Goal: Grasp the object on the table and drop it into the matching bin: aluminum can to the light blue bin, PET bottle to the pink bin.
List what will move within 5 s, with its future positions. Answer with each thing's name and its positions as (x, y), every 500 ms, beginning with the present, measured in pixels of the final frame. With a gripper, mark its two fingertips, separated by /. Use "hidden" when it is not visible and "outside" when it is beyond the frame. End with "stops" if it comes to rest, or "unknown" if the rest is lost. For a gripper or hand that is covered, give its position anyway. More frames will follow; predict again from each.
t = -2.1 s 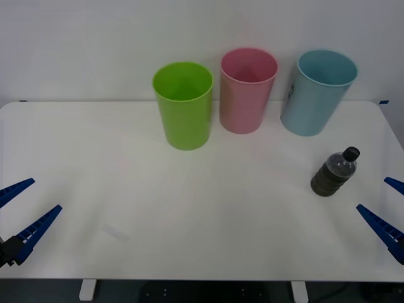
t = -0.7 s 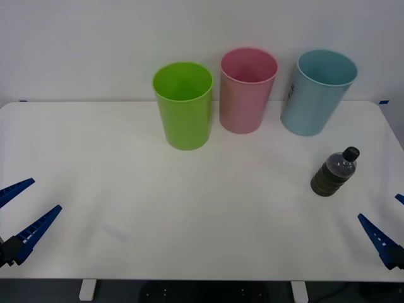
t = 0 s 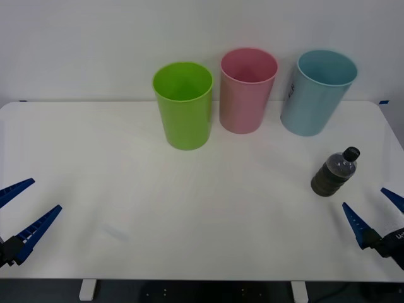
PET bottle with black cap: (335, 172) (335, 172) (335, 172) (335, 172) (335, 173) (335, 173) (343, 172) (344, 162) (343, 135) (336, 94) (323, 59)
robot's right gripper: (347, 204)/(383, 191) (336, 195)/(370, 183) (323, 185)/(354, 174) (311, 176)/(342, 166) (315, 172)/(335, 166) (322, 170)/(329, 168) (328, 168)/(335, 166) (325, 160)/(332, 158) (322, 134)/(328, 132) (312, 92)/(318, 90) (301, 60)/(308, 57)

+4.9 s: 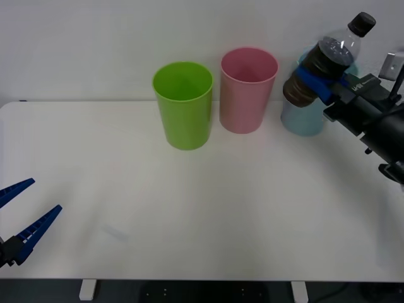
PET bottle with black cap: (326, 62) (303, 43) (281, 26) (261, 22) (254, 21) (247, 85) (245, 91) (244, 94) stops
robot's right gripper: (303, 64)/(310, 62) (283, 43)/(289, 41) (263, 31)/(270, 29) (245, 29)/(252, 25) (239, 28)/(246, 24) (231, 33)/(256, 18) (234, 34)/(265, 16) (250, 48)/(282, 28) (272, 74)/(305, 53) (293, 110)/(323, 84) (309, 147)/(335, 115)

